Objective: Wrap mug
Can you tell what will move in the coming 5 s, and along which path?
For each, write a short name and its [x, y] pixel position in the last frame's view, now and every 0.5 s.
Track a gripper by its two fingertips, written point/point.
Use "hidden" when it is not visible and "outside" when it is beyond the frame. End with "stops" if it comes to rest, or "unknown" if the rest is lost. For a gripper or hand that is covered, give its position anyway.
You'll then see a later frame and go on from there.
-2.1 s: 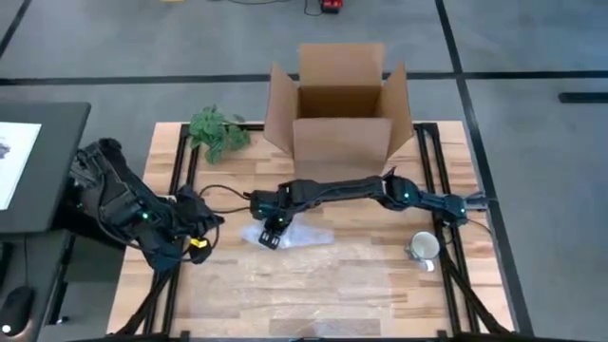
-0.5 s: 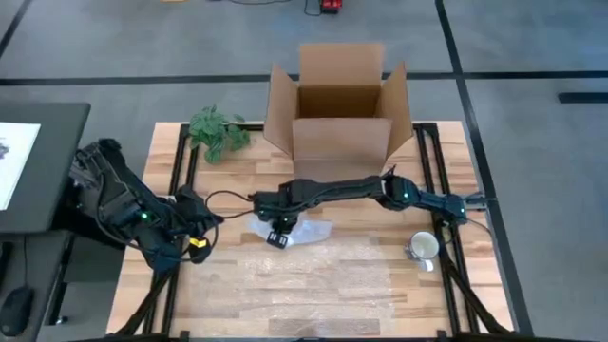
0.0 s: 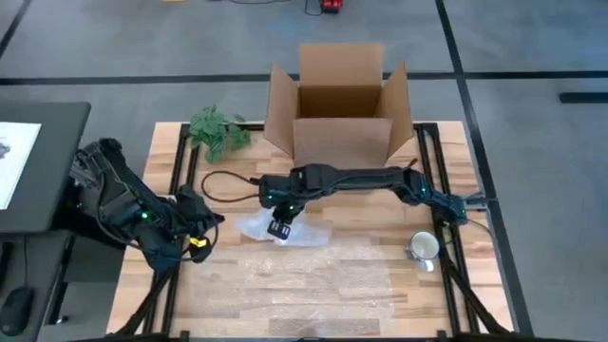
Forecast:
left gripper: [225, 219]/[222, 217] [227, 226]/[224, 222] [227, 229]/[223, 224] [231, 231]/[228, 224] [236, 233]/[232, 223] [240, 235]/[236, 222] [245, 234]/[240, 221] [249, 234]/[244, 220] [253, 233]/[248, 219] stops
right gripper: [283, 223]/[290, 217] [313, 236]/[315, 226] [314, 237]/[316, 228] [314, 239]/[318, 229] [314, 241]/[319, 231] [313, 242]/[318, 231] [304, 238]/[309, 229] [296, 235]/[299, 227] [289, 232]/[292, 225] [291, 231]/[293, 225] [294, 230]/[297, 224]

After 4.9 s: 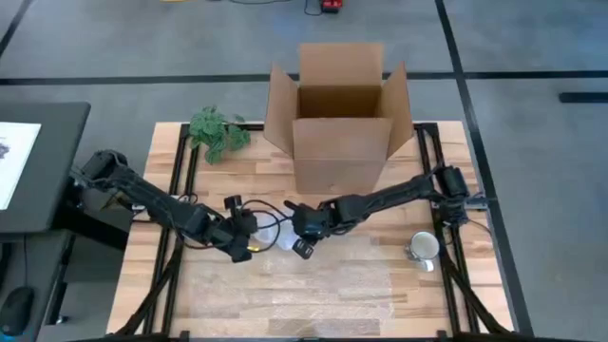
bubble-wrapped bundle: [275, 231] [275, 230] [282, 230] [286, 230] [291, 230] stops
left gripper: [259, 231]/[256, 220] [241, 223]/[238, 215] [229, 219]/[226, 216] stops
right gripper: [292, 231]/[295, 224] [303, 229]/[306, 221] [277, 228]/[280, 219] [275, 225]/[278, 217] [274, 222]/[276, 215] [262, 217]/[266, 210] [273, 226]/[277, 219] [280, 229]/[284, 221] [282, 230]/[287, 222] [283, 228]/[289, 218] [284, 226]/[295, 208]

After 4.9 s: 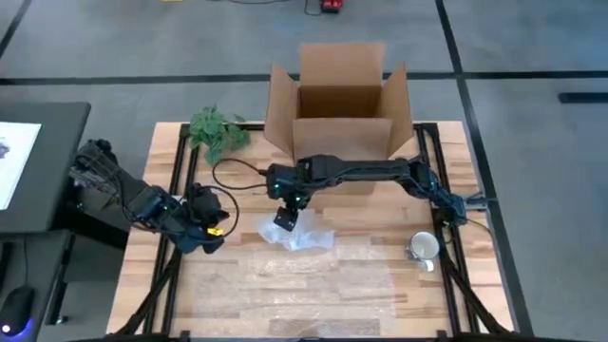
bubble-wrapped bundle: [295, 231] [293, 231] [297, 220] [321, 150] [344, 86] [345, 96] [343, 114] [341, 131] [331, 141] [321, 144] [323, 148]
cardboard box: [339, 119] [339, 119] [339, 119] [339, 119] [339, 119] [339, 119] [340, 120] [341, 121] [328, 120] [311, 121] [311, 120]
left gripper: [230, 216]/[227, 213] [230, 215]/[227, 212] [231, 213]/[228, 210] [248, 186]/[246, 183] [279, 144]/[277, 140] [301, 124]/[299, 120] [305, 136]/[303, 132] [310, 147]/[308, 143] [309, 157]/[307, 154] [306, 153]/[304, 149] [290, 160]/[289, 156]
right gripper: [284, 224]/[295, 206] [284, 235]/[295, 216] [292, 218]/[299, 204] [320, 152]/[324, 140] [345, 92]/[347, 79] [341, 96]/[344, 84] [335, 113]/[338, 101] [329, 129]/[333, 118] [315, 143]/[319, 132] [316, 147]/[321, 136] [319, 148]/[324, 137]

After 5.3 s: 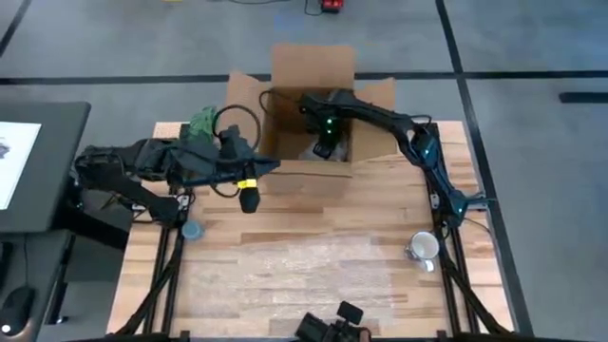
bubble-wrapped bundle: [324, 150] [326, 147] [327, 143] [327, 139] [330, 139] [330, 141] [330, 142] [330, 140] [330, 137] [330, 143] [330, 143]
left gripper: [280, 164]/[279, 161] [278, 178]/[276, 174] [277, 186]/[275, 183] [282, 175]/[280, 171] [283, 162]/[282, 158] [272, 178]/[260, 164] [289, 185]/[278, 175] [309, 185]/[302, 184] [313, 188]/[306, 185] [299, 221]/[292, 216] [266, 265]/[259, 259]
right gripper: [321, 149]/[326, 138] [324, 148]/[329, 135] [325, 144]/[329, 128] [323, 133]/[323, 114] [326, 123]/[322, 103] [342, 118]/[343, 102] [354, 119]/[355, 105] [365, 123]/[365, 111] [380, 141]/[380, 130] [403, 180]/[402, 165] [409, 222]/[407, 206]

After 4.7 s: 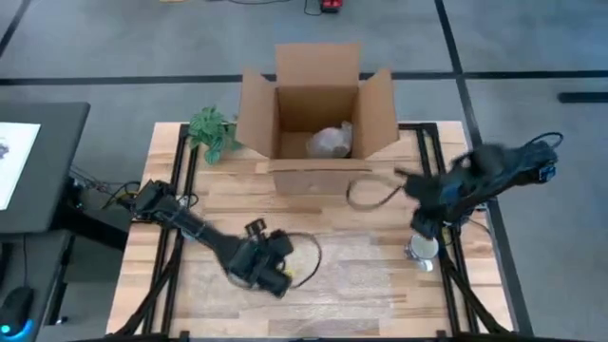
white mug: [423, 249] [423, 249] [423, 249] [400, 257] [379, 270] [393, 274] [379, 270] [332, 264] [311, 265] stops
left gripper: [287, 242]/[281, 237] [252, 280]/[244, 275] [220, 293]/[213, 287] [253, 277]/[247, 272] [284, 254]/[278, 250] [300, 225]/[295, 220] [276, 247]/[270, 240] [235, 278]/[226, 270] [208, 294]/[195, 285] [205, 289]/[191, 280] [204, 279]/[197, 276]
right gripper: [401, 189]/[395, 171] [415, 244]/[414, 229] [417, 242]/[418, 234] [395, 249]/[396, 241] [374, 261]/[375, 254] [386, 265]/[387, 257] [373, 261]/[374, 254] [330, 256]/[332, 249] [309, 258]/[312, 249] [308, 258]/[312, 244] [303, 252]/[307, 237]

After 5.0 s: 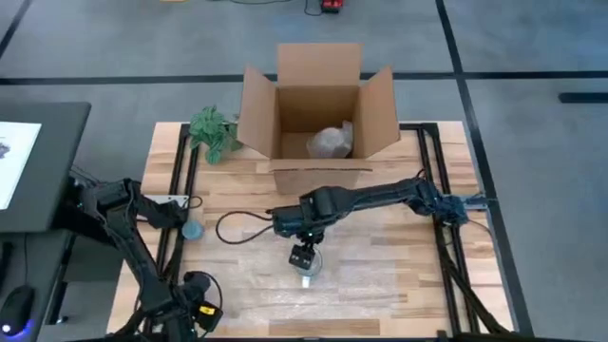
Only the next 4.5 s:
bubble wrap sheet: [295, 270] [295, 270] [306, 270] [326, 267] [340, 265] stops
left gripper: [204, 279]/[197, 276] [211, 266]/[206, 263] [231, 269]/[226, 265] [275, 256]/[271, 252] [326, 260]/[324, 256] [345, 270]/[344, 267] [349, 280]/[350, 267] [342, 274]/[344, 256] [316, 281]/[316, 256] [271, 283]/[266, 258]
right gripper: [303, 252]/[307, 237] [313, 262]/[317, 245] [326, 265]/[327, 246] [337, 274]/[337, 254] [357, 291]/[360, 268] [380, 292]/[384, 266] [391, 276]/[396, 251] [384, 265]/[390, 241] [363, 264]/[368, 241] [332, 269]/[335, 249]

